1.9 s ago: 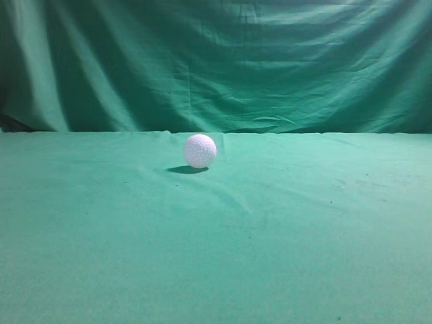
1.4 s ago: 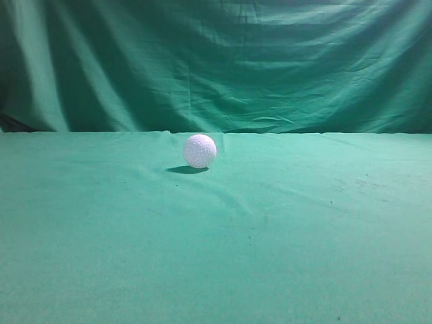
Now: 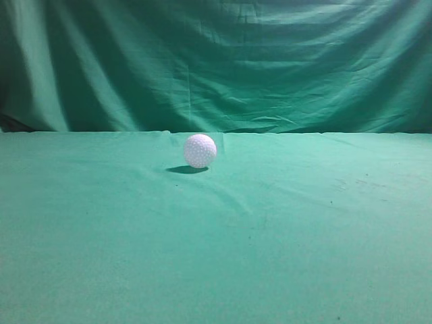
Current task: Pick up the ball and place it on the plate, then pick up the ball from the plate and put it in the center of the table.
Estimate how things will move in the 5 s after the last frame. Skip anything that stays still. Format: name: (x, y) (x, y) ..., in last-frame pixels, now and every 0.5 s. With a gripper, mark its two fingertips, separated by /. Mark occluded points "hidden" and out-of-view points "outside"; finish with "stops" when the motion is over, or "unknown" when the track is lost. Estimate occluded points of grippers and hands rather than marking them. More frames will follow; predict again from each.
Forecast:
left gripper: outside outside (128, 21)/(137, 16) (165, 50)/(174, 45) (190, 72)/(199, 68) (188, 71)/(197, 67) (153, 100)/(161, 95) (188, 93)/(198, 89) (189, 117)/(227, 115) (174, 150)/(222, 153) (175, 161)/(221, 166)

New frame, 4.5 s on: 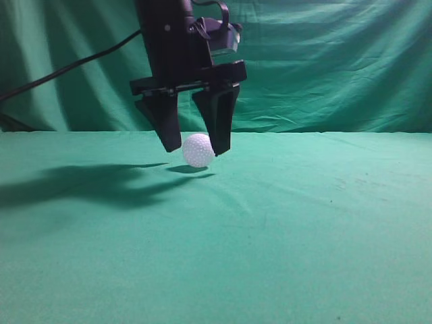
white dimpled ball: (200, 151) (200, 151) (199, 126) (189, 52) hidden hidden hidden hidden hidden hidden hidden
left gripper: (173, 150)/(222, 153) (175, 160)/(221, 166) (183, 138)/(215, 141) (177, 66)/(206, 65) outside outside outside outside outside outside outside

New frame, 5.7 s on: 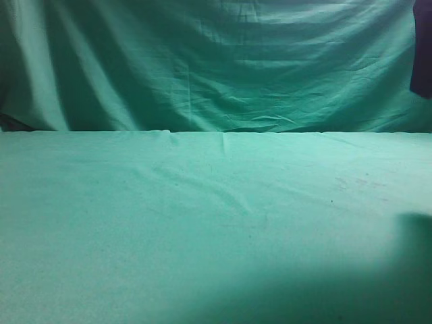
white dimpled ball: hidden hidden hidden (47, 165) (187, 174) (302, 176) (377, 174) (398, 169) (409, 165) (412, 165) (416, 165)
right gripper: (419, 94)/(431, 96) (415, 100)/(430, 101) (413, 100)/(429, 101) (411, 70)/(429, 71) outside outside outside outside (392, 147)/(431, 143) (374, 175)/(431, 171) (390, 180)/(431, 176)

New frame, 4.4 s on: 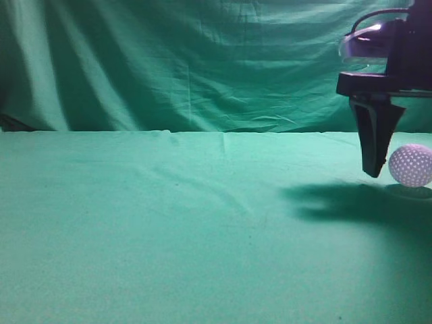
white dimpled ball: (411, 165) (415, 165) (354, 96) (231, 56) (169, 123) (166, 150) stops
right gripper: (372, 175)/(431, 171) (388, 180)/(431, 175) (329, 108)/(371, 109) (208, 67)/(247, 71) (147, 136)/(185, 135) (145, 161)/(182, 158) (127, 103)/(185, 103) outside outside outside outside

